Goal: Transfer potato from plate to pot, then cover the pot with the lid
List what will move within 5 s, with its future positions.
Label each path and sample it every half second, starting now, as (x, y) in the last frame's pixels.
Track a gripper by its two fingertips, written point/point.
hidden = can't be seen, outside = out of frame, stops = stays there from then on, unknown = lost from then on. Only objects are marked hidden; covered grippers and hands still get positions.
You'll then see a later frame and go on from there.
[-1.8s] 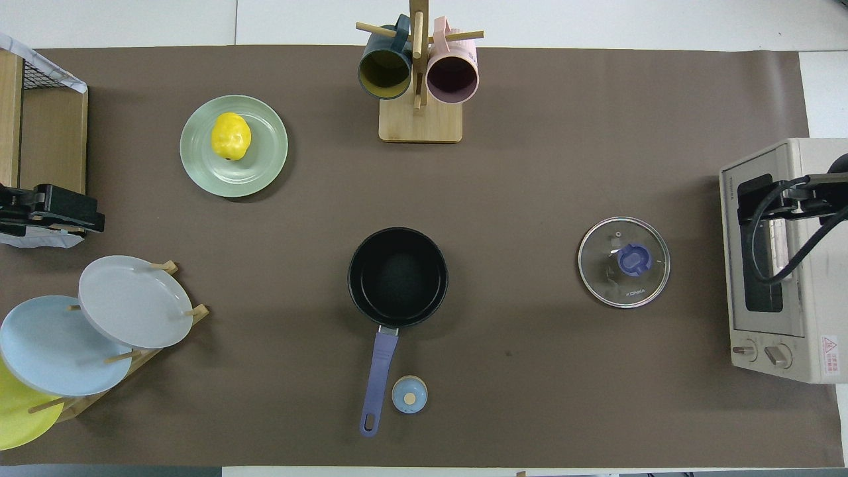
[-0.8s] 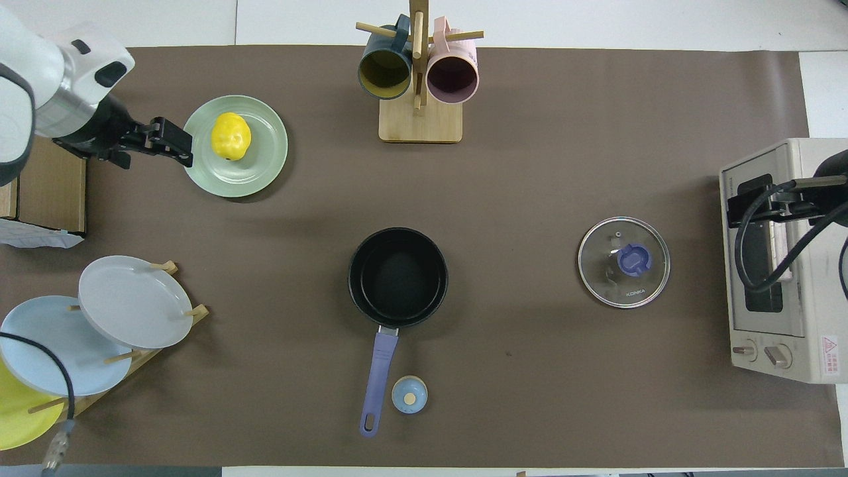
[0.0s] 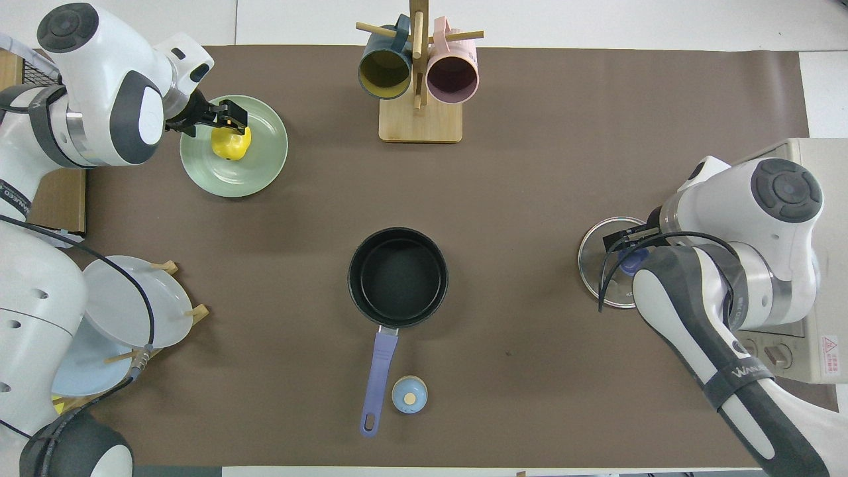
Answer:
yellow potato: (231, 136) (227, 138) (231, 143) (214, 137) (299, 208) (372, 266) (386, 273) (395, 284) (398, 289) hidden hidden
glass lid with blue knob: (624, 262) (624, 262) (624, 262) (624, 262) (624, 262) (624, 262) (623, 262) (622, 263) (620, 261) (596, 244) (565, 243)
robot's left gripper: (239, 127)/(194, 130) (242, 129)/(200, 132) (245, 133)/(216, 135) (227, 119)/(190, 126) (344, 207)/(306, 215) (387, 245)/(353, 252) (401, 254)/(369, 261) (409, 267)/(378, 272) (412, 277)/(382, 282) (421, 278)/(377, 283) (387, 252)/(333, 259)
robot's right gripper: (660, 234)/(611, 244) (654, 248)/(608, 260) (654, 253)/(608, 266) (654, 253)/(608, 266) (653, 254)/(608, 267) (651, 254)/(608, 267) (652, 253)/(608, 266) (644, 256)/(611, 267) (648, 252)/(617, 262) (620, 233)/(587, 247) (617, 230)/(583, 244)

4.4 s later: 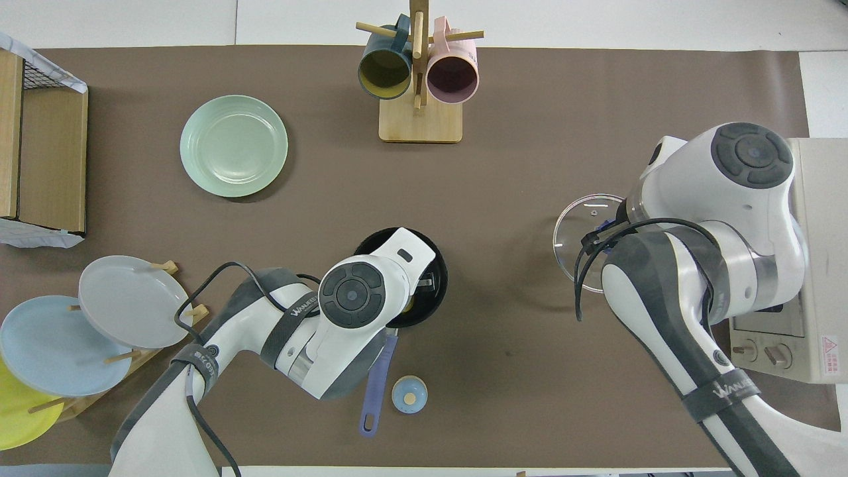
glass lid with blue knob: (603, 244) (572, 243) (541, 243) hidden hidden hidden hidden hidden (398, 277) stops
robot's left gripper: (417, 278)/(378, 282) (404, 265)/(354, 271) (290, 210)/(227, 219) (133, 196)/(64, 199) (113, 211)/(40, 213) (88, 199)/(9, 201) (100, 204)/(22, 205) stops
robot's right gripper: (628, 233)/(595, 247) (617, 231)/(584, 245) (561, 233)/(522, 244) (445, 259)/(404, 266) (416, 279)/(378, 288) (420, 281)/(384, 289) (419, 281)/(382, 289) (413, 282)/(377, 291) (410, 275)/(375, 286) stops

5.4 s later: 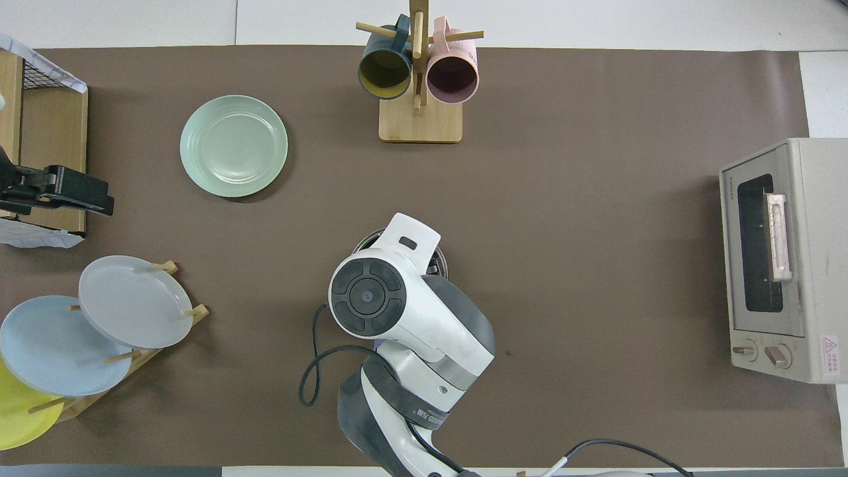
robot's right gripper: (423, 269)/(372, 284) (442, 243)/(387, 254) (503, 219)/(441, 225) (684, 202)/(611, 203) (785, 220)/(711, 224) (792, 226)/(716, 231) (795, 221)/(719, 226) (803, 220)/(727, 223) (786, 228)/(711, 234) (791, 224)/(716, 229) (796, 223)/(721, 227)

